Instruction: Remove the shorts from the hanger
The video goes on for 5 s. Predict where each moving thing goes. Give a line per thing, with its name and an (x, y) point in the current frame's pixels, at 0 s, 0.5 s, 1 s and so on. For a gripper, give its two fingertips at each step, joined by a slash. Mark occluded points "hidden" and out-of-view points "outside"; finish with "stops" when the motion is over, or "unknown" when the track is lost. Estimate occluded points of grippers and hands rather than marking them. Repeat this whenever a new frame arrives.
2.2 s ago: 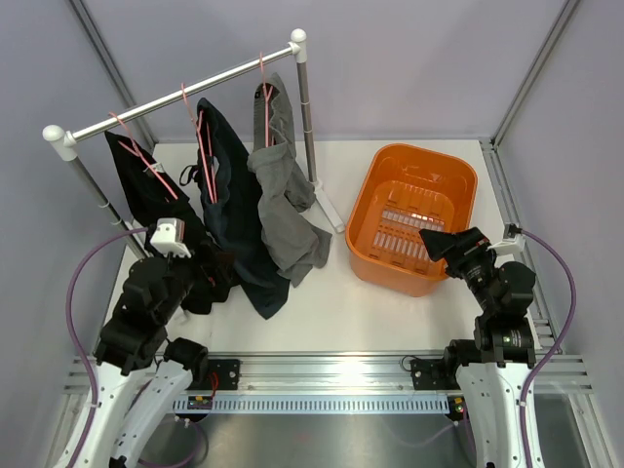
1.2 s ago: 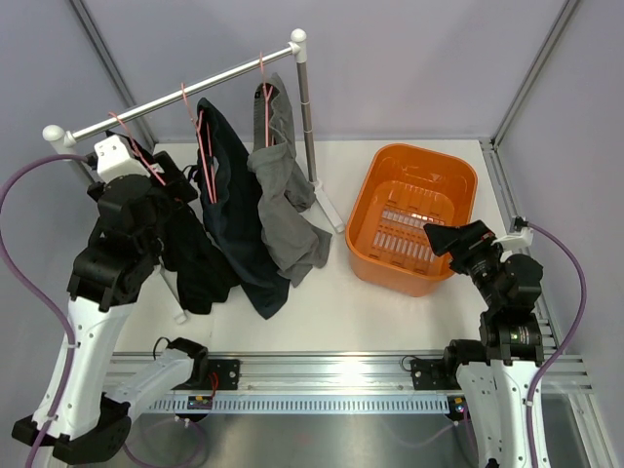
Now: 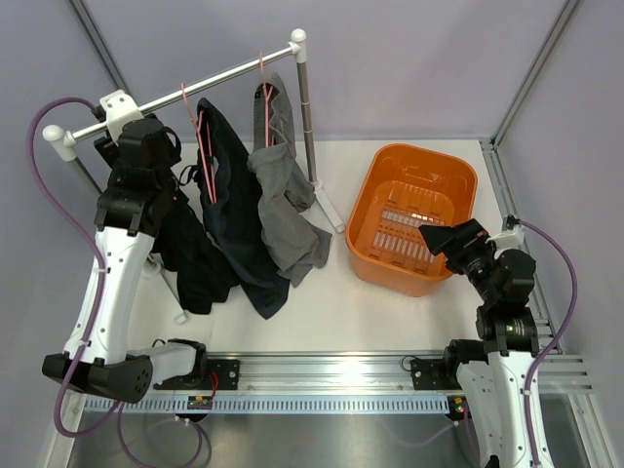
black shorts: (177, 224) (177, 224) (177, 224) (177, 224) (178, 225) (179, 225) (182, 228) (189, 233) (188, 234) (191, 245) (211, 277)
dark navy shorts: (240, 211) (240, 211) (240, 211) (240, 211) (240, 211) (240, 211) (242, 211) (243, 216) (241, 219) (243, 219) (259, 225)
pink hanger: hidden hidden hidden hidden hidden hidden hidden hidden hidden (173, 198) (218, 237)
pink hanger: (204, 149) (204, 149) (204, 149) (204, 149) (204, 150) (204, 150) (206, 154) (209, 163) (206, 165) (207, 163) (227, 161)
white and silver clothes rack: (190, 156) (190, 156) (190, 156) (190, 156) (191, 156) (191, 157) (193, 160) (193, 170) stops
robot's left gripper: (128, 160)/(155, 146) (131, 159)/(153, 148) (134, 158)/(151, 149) (132, 157)/(147, 149) (132, 156)/(142, 150) (136, 154)/(136, 153) (156, 152)/(156, 151) (154, 175)/(155, 175) (149, 162)/(149, 161) (162, 190)/(162, 190) (226, 217)/(227, 217)

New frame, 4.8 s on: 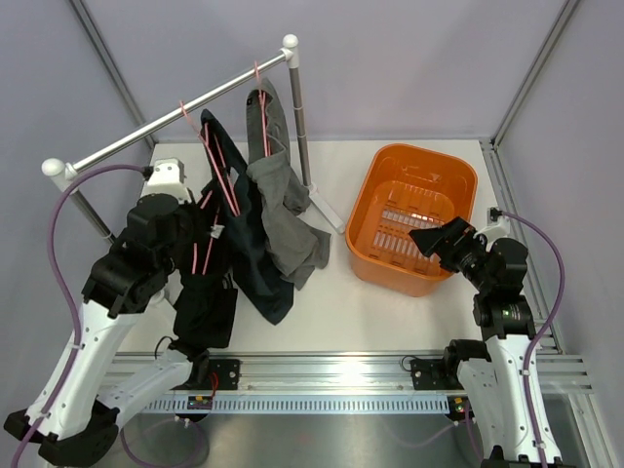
black shorts: (204, 274) (227, 281) (259, 266) (259, 244) (280, 268) (282, 267) (281, 267) (275, 264) (296, 269) (395, 222) (457, 186)
dark navy shorts: (249, 221) (281, 230) (312, 225) (305, 194) (283, 200) stops
grey shorts: (284, 192) (301, 193) (303, 174) (273, 164) (275, 174) stops
pink hanger: (202, 231) (250, 242) (277, 215) (279, 190) (305, 225) (307, 225) (309, 219) (300, 199) (293, 169) (264, 143) (256, 188)
pink hanger: (216, 163) (246, 155) (265, 134) (258, 114) (260, 125) stops
robot's left gripper: (202, 211)/(203, 211) (269, 228)/(269, 228) (289, 196)/(289, 196) (288, 167)/(289, 167) (320, 209)/(320, 209) (324, 211)/(325, 211) (310, 212)/(310, 213) (275, 211)/(275, 212) (307, 136)/(308, 136) (249, 116)/(250, 116) (260, 169)/(261, 169)
robot's right gripper: (412, 231)/(432, 243) (412, 222)/(433, 229) (404, 219)/(424, 224) (390, 225)/(411, 227) (362, 223)/(386, 223) (352, 217)/(375, 217) (373, 198)/(373, 198) (365, 187)/(365, 187) (342, 208)/(342, 208) (455, 94)/(455, 94) (525, 26)/(525, 26)

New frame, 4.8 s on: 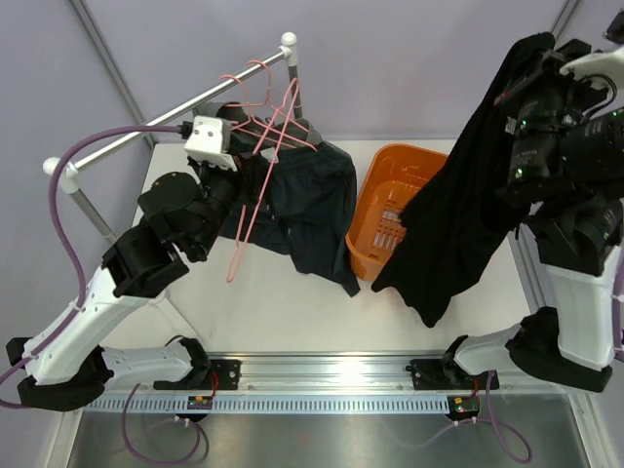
black shorts: (463, 195) (449, 172) (428, 206) (418, 226) stops
pink hanger: (259, 178) (252, 204) (246, 216) (239, 221) (220, 233) (200, 224) (194, 199) (181, 178) (175, 176) (175, 181) (164, 189)
robot's left gripper: (256, 155)/(257, 155) (249, 186)/(249, 187) (243, 195)/(243, 195) (234, 199)/(235, 199) (212, 206)/(213, 206) (178, 197)/(179, 197) (183, 166)/(184, 166) (158, 143)/(159, 143) (158, 148)/(159, 148) (162, 152)/(163, 152) (140, 166)/(159, 156)
robot's right gripper: (531, 49)/(531, 49) (494, 16)/(494, 16) (419, 128)/(419, 128) (393, 210)/(393, 210) (375, 211)/(397, 218) (376, 206)/(400, 215) (380, 206)/(403, 214) stops

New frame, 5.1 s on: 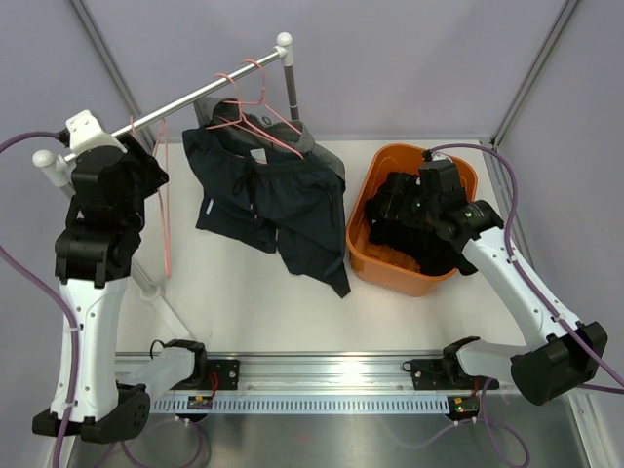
grey shorts: (272, 171) (272, 171) (272, 171) (272, 171) (272, 171) (272, 171) (274, 171) (288, 173) (290, 180) stops
pink hanger: (160, 192) (171, 190) (173, 190) (163, 192) (175, 191) (173, 192) (176, 189) (171, 185) (169, 185) (170, 182) (173, 188)
pink hanger: (253, 127) (253, 127) (253, 127) (253, 127) (253, 127) (253, 127) (254, 127) (253, 131) (244, 136) (234, 138) (231, 138)
robot's left gripper: (134, 170)/(153, 159) (126, 176)/(146, 166) (143, 175)/(163, 168) (194, 158)/(214, 156) (229, 133)/(250, 129) (227, 116)/(247, 108) (234, 119)/(251, 113) (239, 115)/(241, 114) (232, 118)/(233, 118) (223, 121)/(224, 120) (221, 123)/(222, 123)
robot's right gripper: (383, 210)/(406, 216) (384, 209)/(408, 215) (394, 202)/(421, 208) (394, 202)/(421, 209) (395, 204)/(423, 210) (396, 199)/(424, 204) stops

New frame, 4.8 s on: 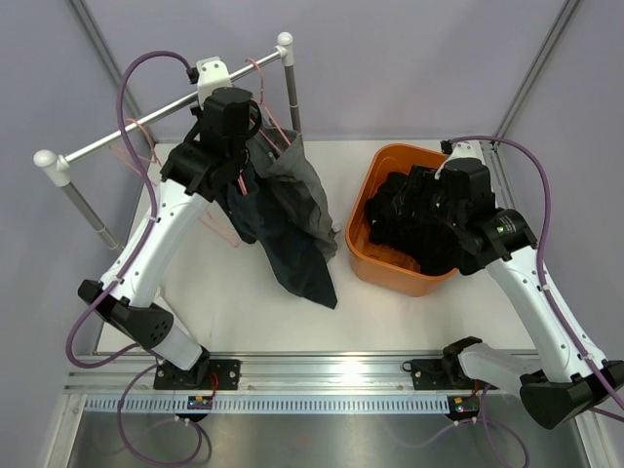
dark navy shorts: (273, 210) (269, 210) (258, 218) (255, 251) (261, 292) (272, 293) (275, 293) (279, 289) (302, 270) (350, 239) (449, 184)
pink hanger: (231, 138) (230, 138) (224, 143) (240, 188) (274, 228) (291, 235) (296, 233) (296, 215) (293, 167) (293, 107) (294, 169)
robot's left gripper: (220, 121)/(222, 121) (220, 120)/(221, 120) (222, 108)/(223, 108) (244, 154)/(246, 154) (293, 200)/(294, 201) (313, 210)/(314, 211) (314, 211)/(316, 212) (280, 225)/(281, 226) (270, 190)/(271, 190) (279, 108)/(281, 109) (289, 180)/(290, 181)
robot's right gripper: (395, 199)/(424, 204) (395, 201)/(424, 205) (395, 198)/(424, 203) (392, 196)/(421, 198) (366, 205)/(395, 202) (345, 216)/(373, 212) (343, 208)/(356, 206) (366, 186)/(366, 186) (362, 191)/(362, 191) (387, 151)/(387, 151) (560, 28)/(560, 28)

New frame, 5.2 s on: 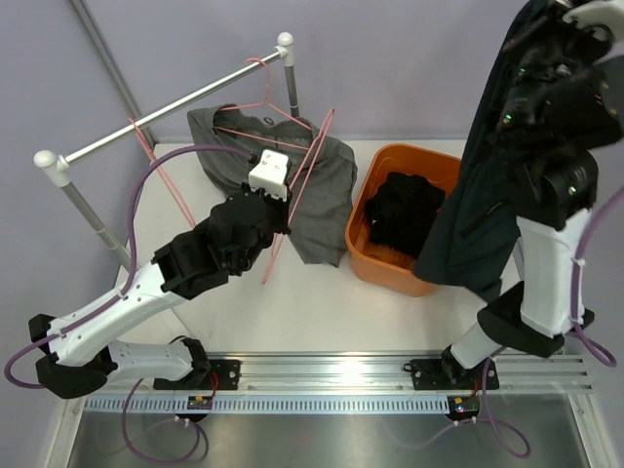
dark navy shorts: (481, 171) (442, 142) (434, 197) (420, 224) stops
pink hanger: (174, 191) (173, 188) (172, 186) (171, 183) (170, 181) (173, 188) (166, 191) (161, 190) (159, 192) (161, 191) (158, 186)
pink hanger: (295, 194) (284, 201) (283, 209) (272, 211) (234, 213) (220, 223) (224, 221) (212, 193) (197, 154) (186, 153) (191, 159)
robot's left gripper: (289, 192)/(290, 193) (273, 203)/(274, 203) (271, 209)/(272, 210) (257, 213)/(258, 214) (221, 214)/(222, 214) (200, 221)/(201, 221) (218, 220)/(219, 220) (202, 177)/(203, 177) (188, 129)/(189, 129) (171, 128)/(172, 128) (180, 135)/(181, 135)
robot's right gripper: outside outside (468, 117)/(468, 117) (416, 201)/(419, 203) (404, 185)/(429, 200) (404, 182)/(430, 196) stops

